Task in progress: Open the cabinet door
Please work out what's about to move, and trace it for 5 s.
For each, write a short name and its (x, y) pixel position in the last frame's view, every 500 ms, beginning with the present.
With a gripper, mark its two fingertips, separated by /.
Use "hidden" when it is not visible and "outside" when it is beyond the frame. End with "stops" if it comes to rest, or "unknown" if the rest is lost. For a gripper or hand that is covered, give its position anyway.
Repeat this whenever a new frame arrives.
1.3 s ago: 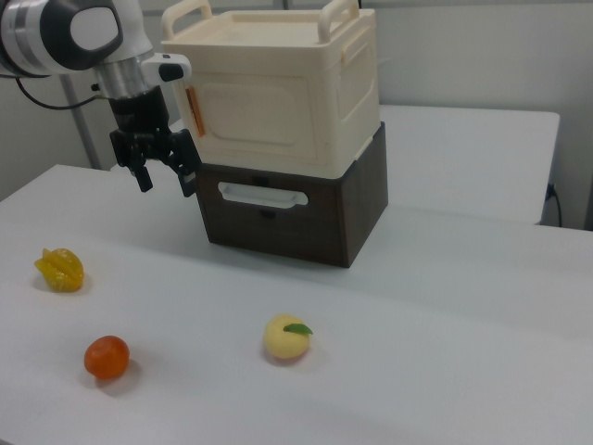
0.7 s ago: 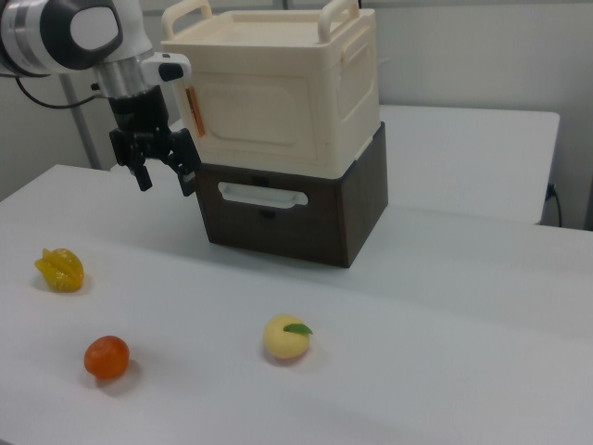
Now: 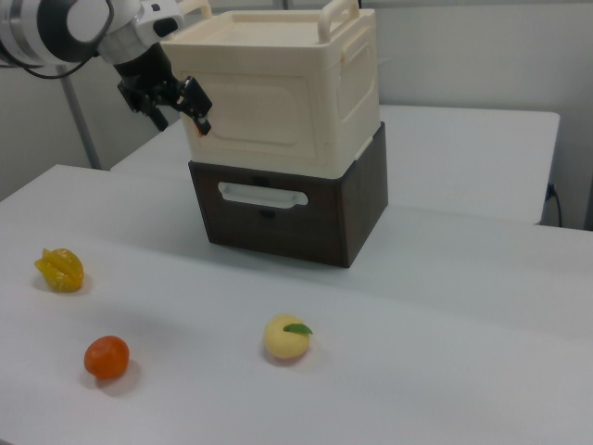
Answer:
gripper: (206, 132)/(167, 129) (210, 118)/(173, 114) (213, 114)/(177, 111) (209, 111)/(181, 109) (202, 112)/(186, 111) (198, 112)/(191, 111) (197, 112)/(192, 111) (195, 114)/(189, 114) (190, 118)/(184, 117) (186, 134)/(157, 132) (176, 101)/(137, 100)

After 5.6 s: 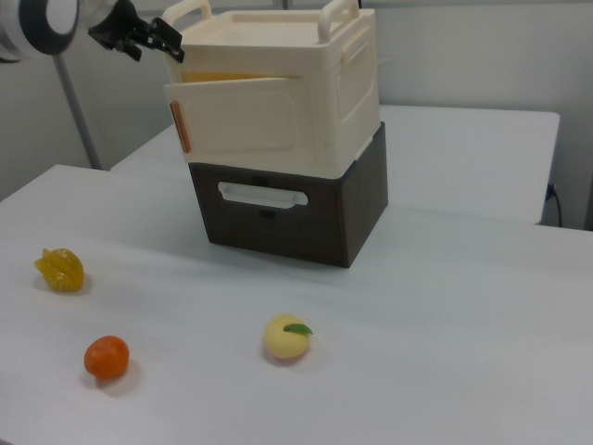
cream cabinet door: (241, 124) (241, 125) (241, 133) (243, 138) (247, 142) (249, 143) stops
gripper: (182, 58)/(143, 57) (189, 79)/(151, 78) (182, 92)/(142, 91) (181, 116)/(138, 119) (187, 121)/(143, 124) (183, 112)/(138, 112) (182, 116)/(137, 115) (202, 121)/(158, 119) (198, 120)/(153, 118) (181, 118)/(139, 114) (167, 109)/(125, 105)

